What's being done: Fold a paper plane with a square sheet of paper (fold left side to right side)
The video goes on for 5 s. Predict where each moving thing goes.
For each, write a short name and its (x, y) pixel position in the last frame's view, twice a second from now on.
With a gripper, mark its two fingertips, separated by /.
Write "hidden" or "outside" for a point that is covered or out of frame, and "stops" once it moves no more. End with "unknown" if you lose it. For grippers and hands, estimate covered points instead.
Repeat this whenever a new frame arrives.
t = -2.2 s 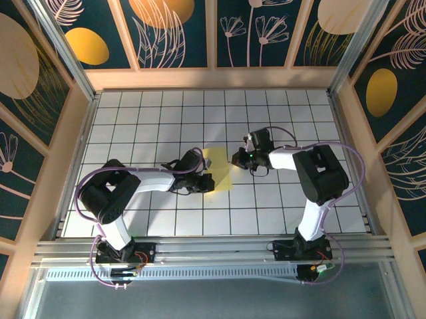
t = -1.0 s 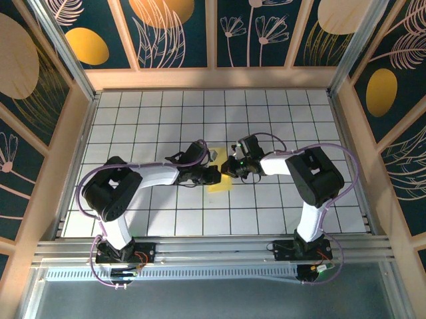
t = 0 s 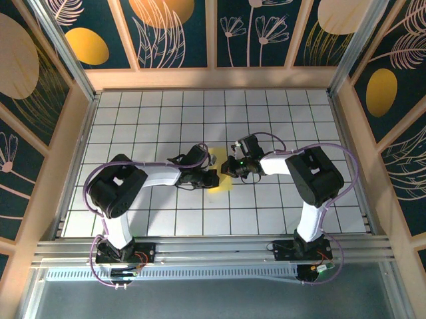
robot's left gripper: (217, 184)/(217, 184) (214, 188)/(214, 188) (213, 191)/(213, 191) (208, 194)/(208, 194) (218, 181)/(218, 181) (219, 180)/(219, 180) (218, 181)/(218, 181) (211, 188)/(211, 188) (207, 190)/(207, 190) stops
robot's right gripper: (221, 173)/(221, 173) (222, 173)/(222, 173) (222, 173)/(222, 173) (222, 173)/(222, 173) (221, 173)/(222, 173) (221, 173)/(221, 173) (221, 173)/(221, 173) (221, 172)/(221, 172) (221, 172)/(221, 172) (219, 171)/(219, 171) (216, 180)/(216, 180)

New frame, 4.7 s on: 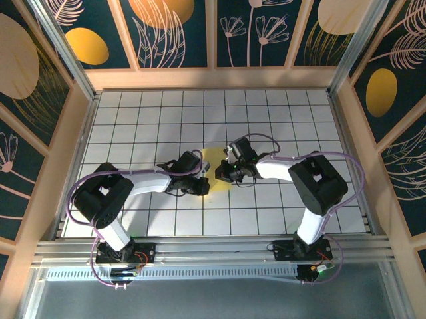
yellow sheet of paper: (217, 169) (217, 169) (223, 163) (228, 158) stops
robot's left gripper: (207, 190)/(207, 190) (207, 190)/(207, 190) (207, 190)/(207, 190) (207, 174)/(213, 174) (213, 161)/(219, 159) (216, 161)/(222, 159) (216, 160)/(222, 159) (216, 160)/(222, 158) (218, 160)/(221, 159) (220, 151)/(220, 151) (217, 155)/(217, 155)
robot's right gripper: (216, 178)/(216, 178) (217, 179)/(217, 179) (227, 166)/(227, 166) (233, 156)/(234, 157) (245, 154)/(253, 157) (248, 157)/(256, 161) (248, 157)/(256, 161) (248, 158)/(256, 162) (248, 159)/(256, 162) (241, 159)/(248, 163) (228, 157)/(233, 161)

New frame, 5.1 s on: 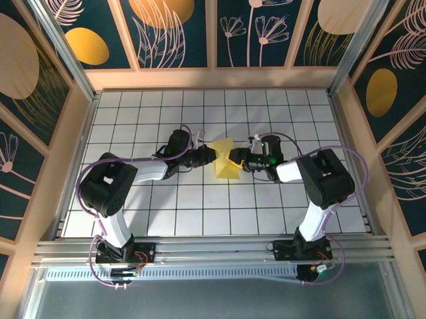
yellow sheet of paper: (226, 158) (224, 156) (225, 143) (230, 121) (225, 123) (223, 123) (213, 123) (214, 146) (210, 160) (205, 171) (202, 175)
robot's left gripper: (217, 155)/(217, 155) (216, 155)/(216, 155) (203, 154)/(211, 151) (200, 140)/(206, 135) (221, 138)/(223, 135) (221, 138)/(222, 137) (216, 132)/(216, 132) (210, 159)/(210, 159) (206, 177)/(211, 179) (207, 156)/(222, 156) (176, 156)/(187, 148)
robot's right gripper: (227, 156)/(232, 161) (224, 155)/(227, 158) (228, 151)/(228, 151) (235, 125)/(235, 125) (228, 126)/(228, 126) (228, 126)/(228, 126) (245, 129)/(254, 131) (272, 141)/(288, 144) (273, 145)/(290, 149) (260, 149)/(268, 153) (216, 169)/(221, 171)

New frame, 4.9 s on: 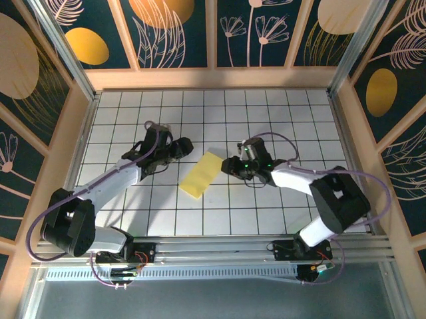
yellow sheet of paper: (202, 175) (202, 175) (206, 176) (211, 175) (215, 173) stops
robot's left gripper: (177, 152)/(190, 146) (178, 156)/(188, 148) (176, 157)/(188, 150) (182, 162)/(192, 157) (186, 169)/(195, 164) (196, 167)/(204, 164) (203, 165)/(211, 162) (197, 171)/(205, 168) (199, 177)/(207, 174) (202, 180)/(207, 178) (206, 176)/(206, 176)
robot's right gripper: (222, 168)/(227, 170) (208, 168)/(211, 170) (209, 172)/(212, 172) (217, 169)/(220, 168) (215, 168)/(220, 166) (218, 168)/(227, 161) (220, 175)/(228, 171) (223, 174)/(225, 174) (224, 176)/(225, 176) (224, 176)/(225, 176) (223, 170)/(230, 169)

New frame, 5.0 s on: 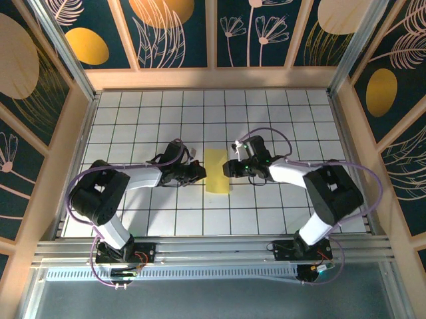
robot's left gripper: (206, 176)/(206, 176) (207, 175)/(207, 175) (207, 175)/(207, 175) (207, 175)/(207, 175) (198, 165)/(203, 162) (212, 157)/(214, 156) (214, 168)/(215, 168) stops
robot's right gripper: (223, 170)/(230, 170) (213, 196)/(224, 187) (210, 193)/(220, 182) (212, 189)/(216, 185) (215, 188)/(215, 188) (214, 192)/(214, 192) (215, 192)/(215, 192) (218, 189)/(218, 189) (221, 186)/(221, 186) stops

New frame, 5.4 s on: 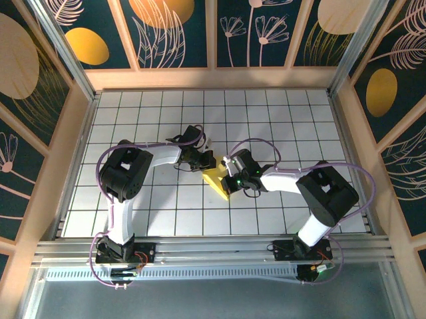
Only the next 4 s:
robot's left gripper: (215, 168)/(215, 168) (214, 168)/(215, 167) (212, 163)/(215, 162) (208, 164)/(208, 164) (212, 176)/(213, 176) (211, 180)/(211, 180) stops
robot's right gripper: (223, 185)/(223, 185) (223, 185)/(223, 185) (222, 185)/(222, 185) (222, 185)/(222, 185) (222, 185)/(222, 185) (221, 185)/(221, 185) (221, 185)/(221, 185) (221, 185)/(221, 184) (223, 177)/(228, 176)

